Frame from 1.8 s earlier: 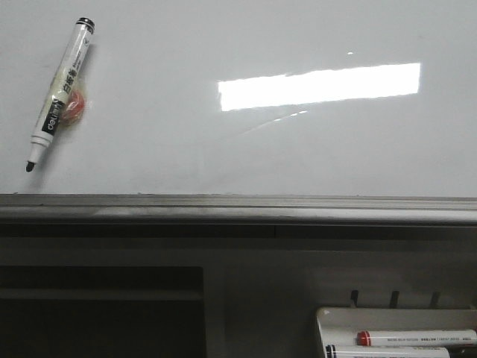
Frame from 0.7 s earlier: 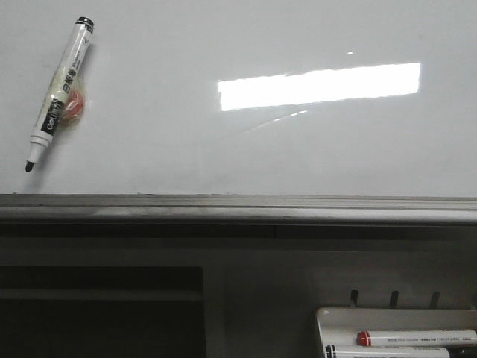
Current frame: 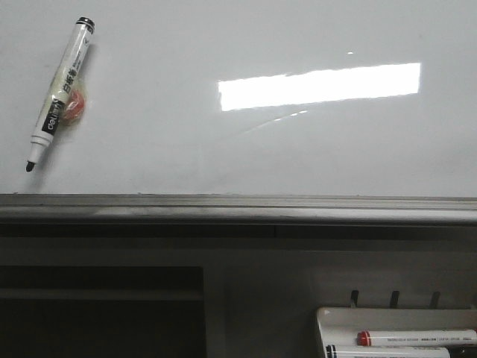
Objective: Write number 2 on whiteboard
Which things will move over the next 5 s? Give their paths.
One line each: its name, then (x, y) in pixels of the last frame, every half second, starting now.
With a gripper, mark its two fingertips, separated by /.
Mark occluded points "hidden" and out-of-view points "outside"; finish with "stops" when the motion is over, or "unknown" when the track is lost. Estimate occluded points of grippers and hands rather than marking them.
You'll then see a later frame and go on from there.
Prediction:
black whiteboard marker with taped red magnet: (63, 93) (63, 93) (63, 93) (63, 93) (63, 93) (62, 93) (91, 76) (136, 56) (164, 70) (164, 74) (164, 78)
left gripper: outside outside outside outside (69, 133)/(26, 116) (70, 140)/(35, 123) (83, 138)/(56, 114) (103, 133)/(80, 97) (118, 148)/(98, 104) stops
right gripper: outside outside outside outside outside outside outside outside (309, 7)/(328, 0) (250, 19)/(272, 13) (192, 31)/(216, 27)

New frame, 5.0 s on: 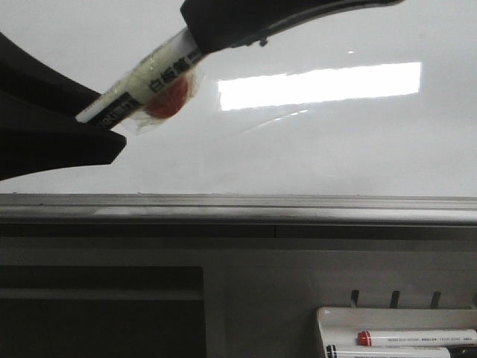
black whiteboard marker with taped red magnet: (164, 78) (167, 62) (174, 39) (194, 0) (209, 1) (238, 9) (267, 16) (293, 61) (254, 113) (238, 100) (222, 87)
right gripper: (192, 31)/(216, 27) (193, 19)/(216, 16) (194, 9)/(216, 7) outside outside outside outside (321, 46)/(338, 42) (281, 110)/(300, 101) (273, 87)/(292, 80) (265, 64)/(285, 59)

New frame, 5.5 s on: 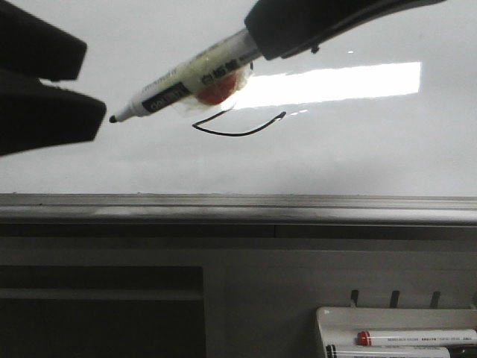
black whiteboard marker with taped red magnet: (206, 73) (193, 67) (180, 60) (106, 38) (74, 71) (74, 83) (84, 81) (92, 78) stops
left gripper: (100, 122)/(82, 61) (117, 127)/(93, 72) (134, 133)/(104, 84) (103, 106)/(68, 77) (84, 129)/(68, 69) (92, 137)/(87, 72) (113, 121)/(102, 65) (127, 109)/(110, 60) outside outside outside
right gripper: (256, 42)/(277, 37) (248, 30)/(270, 28) (239, 19)/(262, 20) outside outside outside outside outside outside outside outside

